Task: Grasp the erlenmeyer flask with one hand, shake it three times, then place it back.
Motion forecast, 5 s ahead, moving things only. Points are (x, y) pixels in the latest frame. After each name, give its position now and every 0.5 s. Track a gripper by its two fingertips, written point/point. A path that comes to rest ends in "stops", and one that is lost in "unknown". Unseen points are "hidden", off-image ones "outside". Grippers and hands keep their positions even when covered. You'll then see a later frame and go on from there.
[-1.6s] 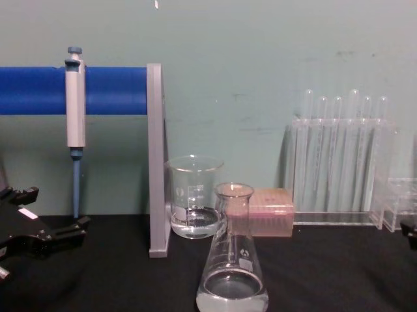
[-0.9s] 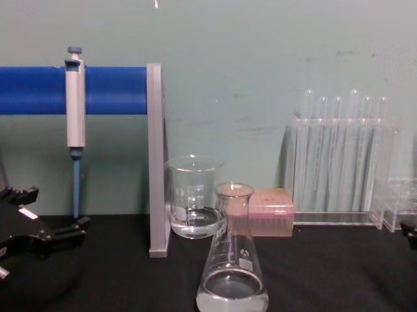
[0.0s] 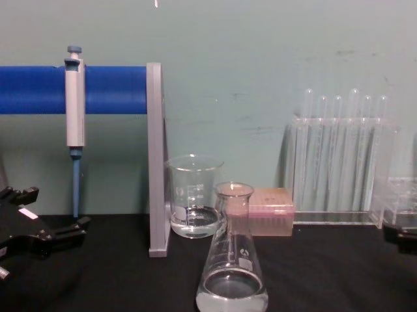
robot's right gripper: (387, 230)/outside (336, 225)/(371, 199) (305, 220)/(338, 193) (275, 223)/(306, 194) (251, 224)/(282, 196) (229, 226)/(260, 198) (211, 226)/(243, 198) (203, 221)/(236, 195) (204, 221)/(237, 195) (205, 221)/(237, 196) (212, 214)/(229, 200)

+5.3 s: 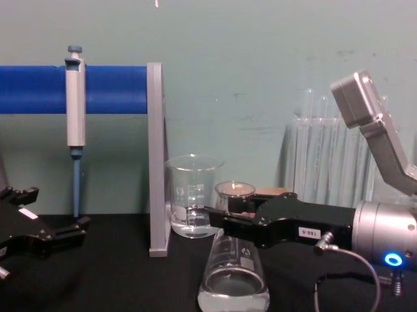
glass erlenmeyer flask: (234, 257) (239, 241) (245, 226) (251, 212) (263, 204) (275, 197) (259, 203) (235, 213) (244, 206) (260, 194) (310, 182)
robot's right gripper: (213, 213)/(228, 201) (213, 213)/(228, 201) (218, 197)/(234, 186) (238, 156)/(257, 149) (258, 140)/(278, 133) (263, 142)/(284, 135) (250, 145)/(272, 137) (216, 156)/(236, 145) (202, 160)/(222, 147) (235, 141)/(257, 132) (295, 129)/(318, 122)

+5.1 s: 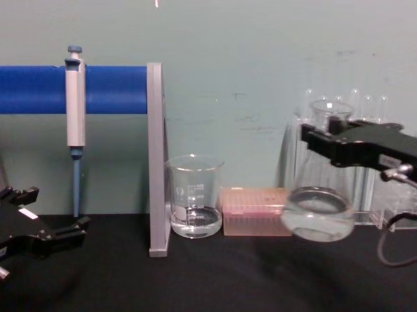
glass erlenmeyer flask: (322, 179) (360, 176) (317, 185) (274, 194) (257, 196) (278, 188) (299, 180) (349, 177) (362, 176) (332, 181) (292, 189)
robot's right gripper: (309, 128)/(332, 122) (347, 126)/(371, 121) (330, 129)/(354, 123) (264, 137)/(285, 128) (217, 146)/(238, 135) (221, 142)/(242, 132) (276, 128)/(298, 121) (348, 126)/(373, 121) (358, 125)/(383, 121) (310, 129)/(333, 123) (267, 136)/(288, 128)

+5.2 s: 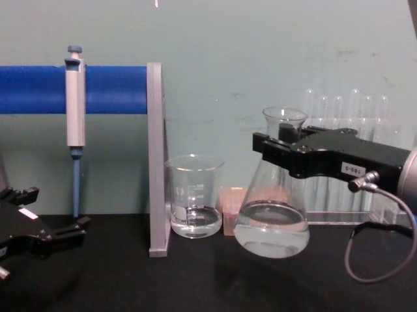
glass erlenmeyer flask: (276, 192) (270, 196) (266, 200) (263, 207) (258, 216) (252, 226) (246, 238) (242, 247) (238, 253) stops
robot's right gripper: (259, 137)/(281, 130) (252, 141)/(274, 133) (249, 147)/(270, 139) (246, 157)/(265, 148) (240, 167)/(258, 157) (234, 176)/(251, 166) (225, 189)/(242, 179) (222, 198)/(239, 187) (218, 206)/(234, 196) (216, 210)/(233, 200) (217, 212)/(234, 202)

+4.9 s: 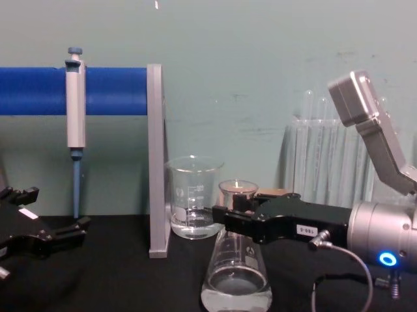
robot's right gripper: (217, 211)/(234, 201) (217, 212)/(234, 202) (213, 219)/(239, 203) (208, 221)/(244, 199) (208, 220)/(245, 198) (223, 223)/(257, 200) (268, 226)/(300, 202) (299, 206)/(334, 188) (307, 193)/(347, 178) (309, 197)/(352, 185) (311, 208)/(355, 199)

